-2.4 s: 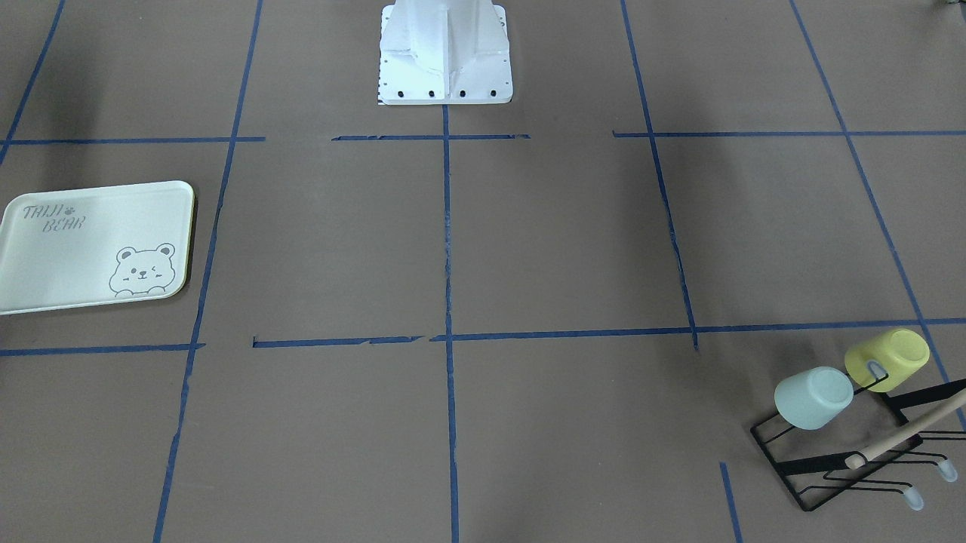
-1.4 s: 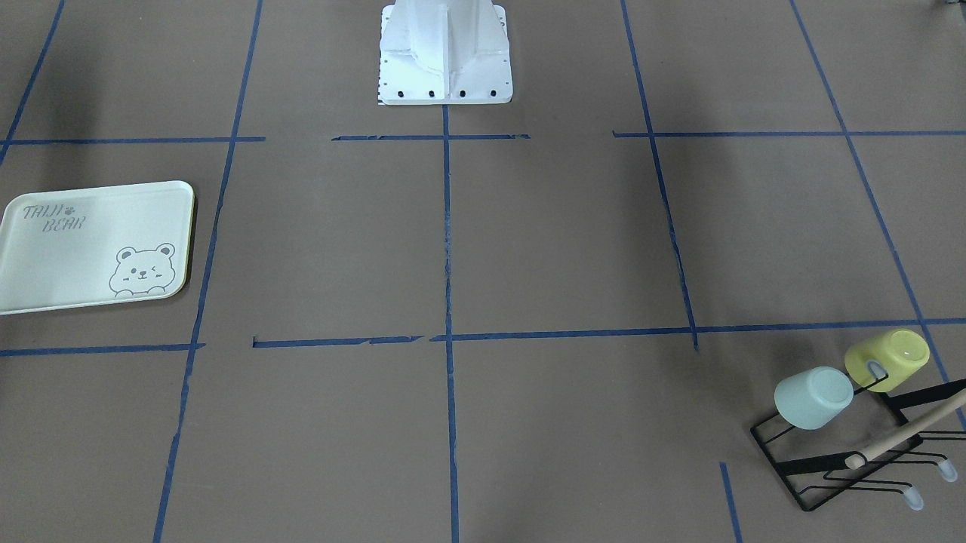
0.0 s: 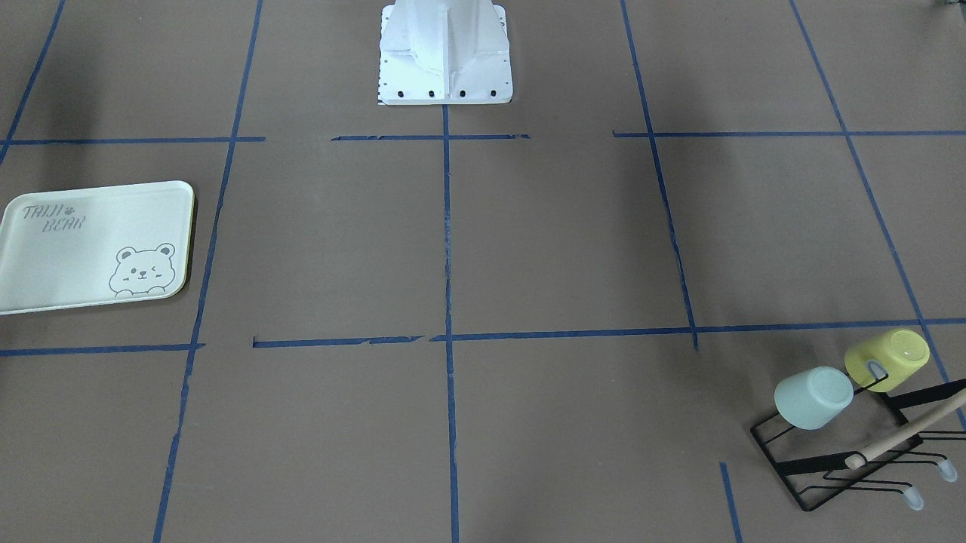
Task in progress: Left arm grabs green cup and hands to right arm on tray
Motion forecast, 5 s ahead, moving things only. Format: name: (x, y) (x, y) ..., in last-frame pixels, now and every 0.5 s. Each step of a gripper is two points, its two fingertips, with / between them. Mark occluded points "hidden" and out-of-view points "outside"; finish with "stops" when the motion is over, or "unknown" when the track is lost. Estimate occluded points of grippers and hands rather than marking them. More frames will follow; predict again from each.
pale green cup: (814, 397) (814, 397) (814, 397) (814, 397) (814, 397) (814, 397) (816, 398) (818, 400) (822, 397) (846, 360) (766, 326)
robot's left gripper: outside outside (951, 230)/(890, 232) (876, 302)/(816, 317) (860, 352)/(802, 374) (858, 373)/(801, 395) (849, 380)/(793, 401) (843, 383)/(795, 401) (845, 384)/(804, 397) (874, 341)/(832, 356) (821, 301)/(780, 313)

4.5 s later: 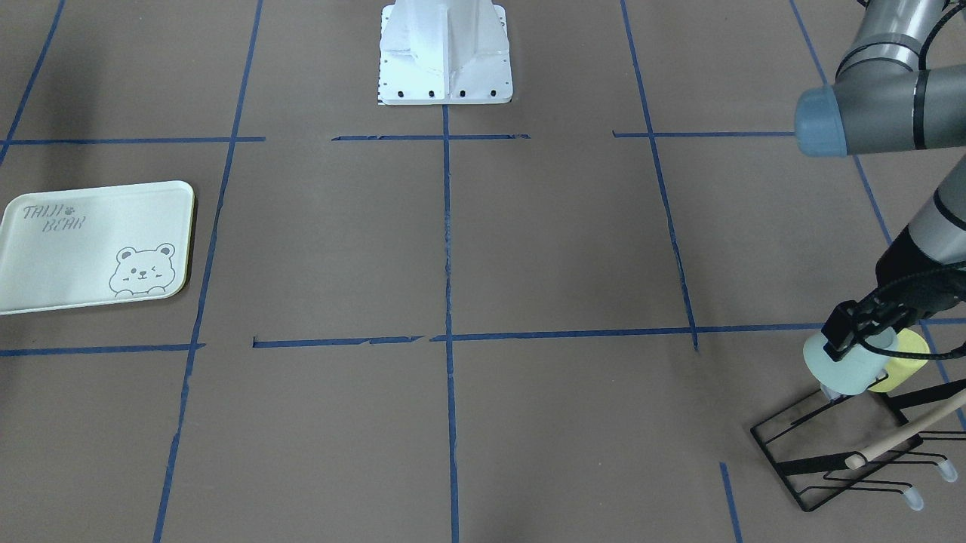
pale green cup: (847, 359) (765, 325) (673, 284) (561, 226) (453, 170) (437, 136) (420, 101) (409, 75) (404, 56) (395, 44) (388, 33)
robot's left gripper: (874, 340)/(832, 355) (819, 301)/(778, 312) (691, 279)/(658, 284) (564, 223)/(540, 217) (465, 168)/(448, 154) (431, 128)/(425, 110) (423, 101)/(422, 82) (413, 76)/(415, 60) (406, 60)/(408, 46) (398, 44)/(398, 30) (392, 40)/(392, 26)
robot's right gripper: outside outside (110, 170)/(58, 185) (213, 153)/(167, 177) (246, 128)/(212, 159) (278, 92)/(266, 129) (319, 27)/(325, 71) outside/(350, 46) outside/(354, 43) outside/(359, 39) outside/(367, 30)

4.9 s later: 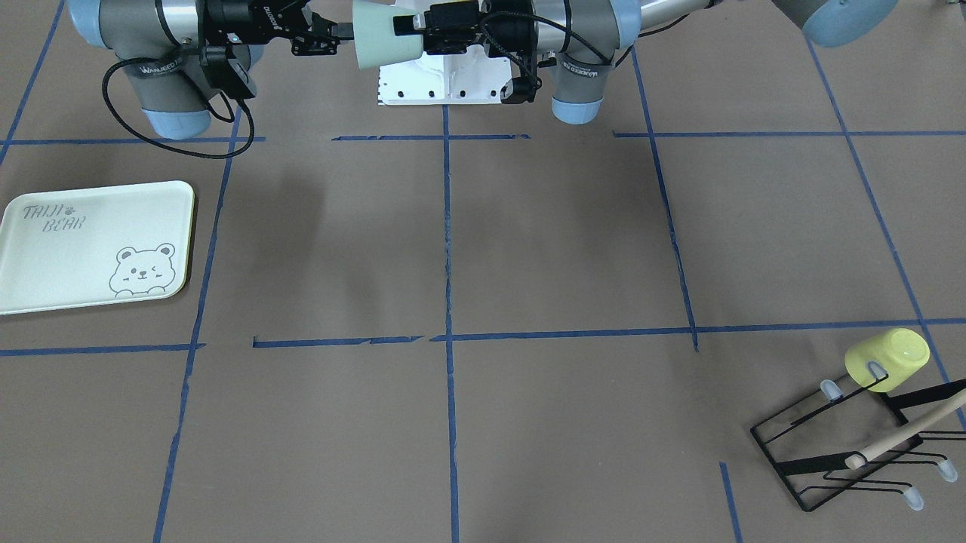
pale green cup: (388, 33) (388, 32) (389, 31) (379, 47) (358, 82) (255, 155) (122, 234) (66, 258) (17, 279) (16, 275) (23, 260)
robot's left gripper: (392, 40)/(392, 26) (392, 40)/(392, 25) (392, 41)/(393, 26) (401, 46)/(403, 25) (408, 62)/(411, 40) (428, 99)/(431, 77) (452, 167)/(447, 149) (485, 230)/(459, 220) (546, 239)/(499, 238) (618, 236)/(560, 242) (680, 240)/(618, 246)
robot's right gripper: outside/(365, 32) (371, 1)/(374, 14) (373, 9)/(374, 12) (371, 17)/(371, 19) (350, 58)/(350, 60) (245, 136)/(245, 137) (113, 217)/(113, 218) outside (10, 261)/(8, 262) (9, 265)/(7, 266) (29, 238)/(26, 238)

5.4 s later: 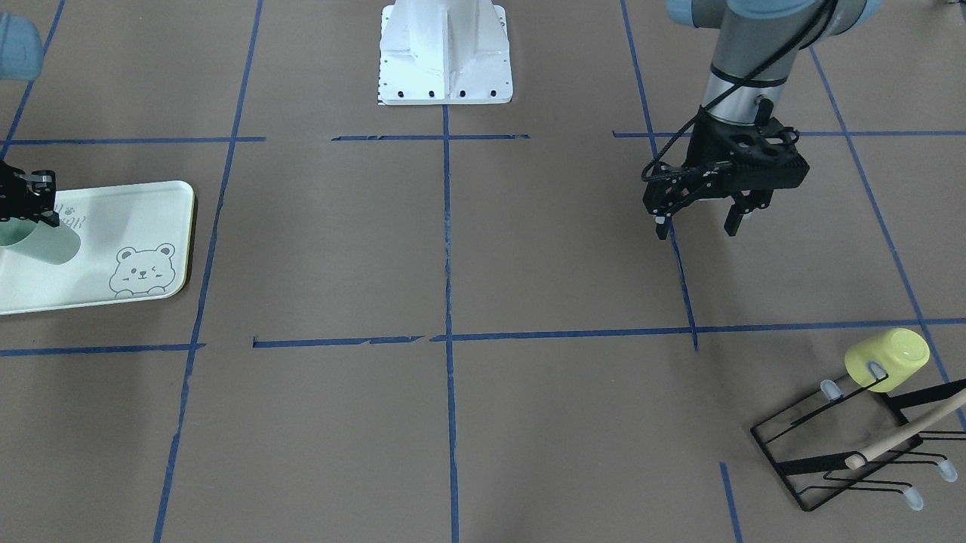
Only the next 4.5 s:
pale green cup: (38, 238) (54, 238) (67, 238) (74, 237) stops
robot's left gripper: (724, 234)/(661, 237) (779, 213)/(716, 212) (788, 206)/(725, 205) (792, 200)/(729, 200) (822, 195)/(756, 193) (917, 171)/(850, 161) outside/(925, 153) outside/(924, 155) stops
robot's right gripper: (53, 222)/(51, 222) (81, 222)/(78, 222) (85, 224)/(81, 226) (101, 220)/(75, 228) (72, 205)/(4, 223) outside outside outside outside outside

